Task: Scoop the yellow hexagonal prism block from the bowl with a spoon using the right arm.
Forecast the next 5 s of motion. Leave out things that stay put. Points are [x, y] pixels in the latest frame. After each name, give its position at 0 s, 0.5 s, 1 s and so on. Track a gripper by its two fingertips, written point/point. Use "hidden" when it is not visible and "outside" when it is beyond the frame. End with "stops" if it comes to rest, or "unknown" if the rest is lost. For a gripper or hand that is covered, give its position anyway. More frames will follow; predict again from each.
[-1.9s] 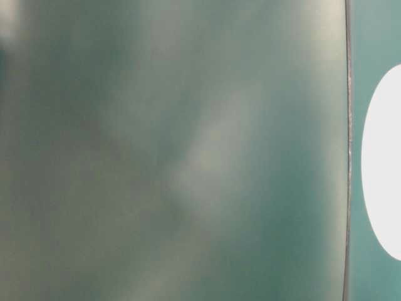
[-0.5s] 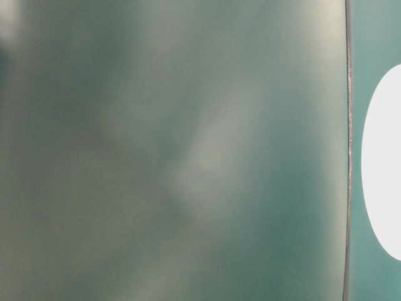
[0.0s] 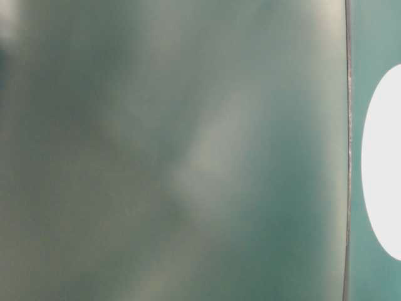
red plastic spoon: hidden hidden hidden hidden hidden hidden hidden hidden hidden [377, 65] [371, 86]
robot's right gripper: outside outside outside outside outside outside outside outside outside outside [314, 24]/[318, 31]

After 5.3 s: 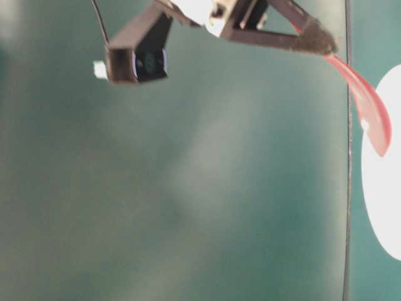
red plastic spoon: [366, 102] [380, 84] [380, 89] [378, 80] [380, 94] [377, 121] [317, 81] hidden hidden hidden hidden
robot's right gripper: [331, 43]/[339, 43] [351, 52]/[353, 42] [365, 70]/[364, 59] [391, 80]/[387, 68] [390, 85]/[387, 74] [371, 108]/[370, 95] [239, 63]/[252, 59] outside outside outside outside

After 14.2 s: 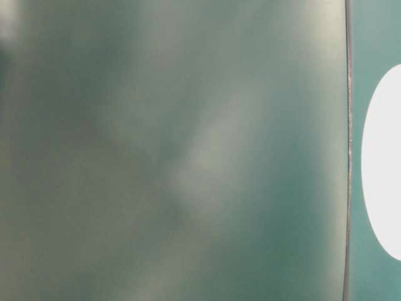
red plastic spoon: hidden hidden hidden hidden hidden hidden hidden hidden hidden [350, 97] [372, 113]
robot's right gripper: outside outside outside outside outside outside outside outside outside/[332, 2] [312, 36]/[313, 43] [332, 61]/[333, 65]

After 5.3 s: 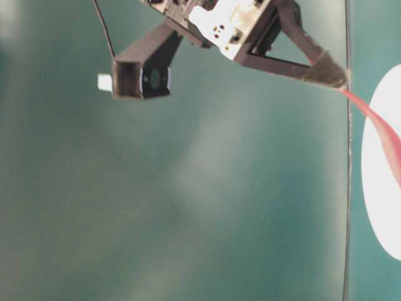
red plastic spoon: [380, 127] [381, 102] [383, 82] [384, 90] [383, 119] [384, 135] [385, 150] [384, 157] [364, 150] [364, 116] [384, 86]
robot's right gripper: [343, 74]/[346, 74] [362, 68]/[361, 66] [383, 70]/[379, 67] [395, 84]/[389, 79] [375, 120]/[369, 112] [362, 138]/[359, 127] [358, 137]/[356, 126] [345, 123]/[344, 114] [312, 116]/[316, 109] [316, 64]/[323, 57] [353, 62]/[355, 53]

